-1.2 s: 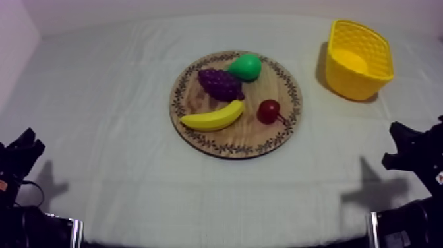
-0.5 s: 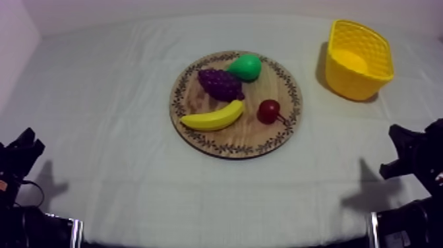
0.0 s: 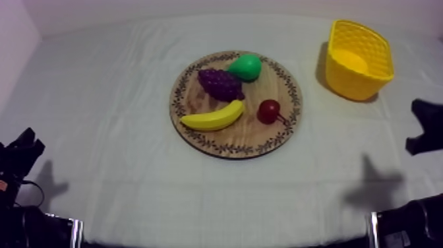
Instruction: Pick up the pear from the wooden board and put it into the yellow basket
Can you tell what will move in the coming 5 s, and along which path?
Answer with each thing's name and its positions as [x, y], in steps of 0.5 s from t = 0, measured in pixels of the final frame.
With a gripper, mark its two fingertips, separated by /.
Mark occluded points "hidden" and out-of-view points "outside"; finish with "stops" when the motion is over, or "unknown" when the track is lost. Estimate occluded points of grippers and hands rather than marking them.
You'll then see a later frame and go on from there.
green pear: [246, 67] [246, 67] [246, 67] [246, 67] [246, 67] [246, 67] [246, 67] [245, 67] [244, 68] [283, 43] [345, 22]
purple grape bunch: [221, 85] [221, 85] [221, 85] [221, 85] [221, 85] [221, 85] [221, 85] [217, 86] [213, 88] stops
right gripper: [408, 145]/[414, 105] [435, 62]/[428, 15] [419, 22]/[410, 0] outside [269, 47]/[262, 27] [263, 56]/[258, 36] [258, 66]/[254, 45] [251, 71]/[249, 52] [244, 75]/[243, 58] [288, 55]/[283, 39] [353, 38]/[344, 26]

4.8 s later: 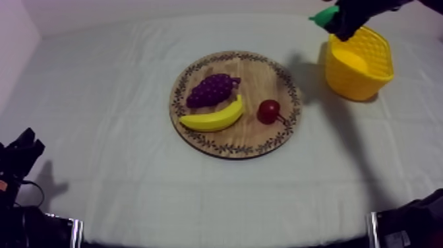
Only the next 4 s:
green pear: [331, 19] [367, 27] [366, 41] [356, 55] [353, 58] stops
right gripper: [341, 37]/[331, 24] [371, 39]/[364, 29] [368, 49]/[362, 38] [356, 60]/[352, 49] [372, 60]/[371, 52] [389, 59]/[390, 55] [390, 125]/[399, 106] [386, 161]/[394, 135] [385, 162]/[396, 127]

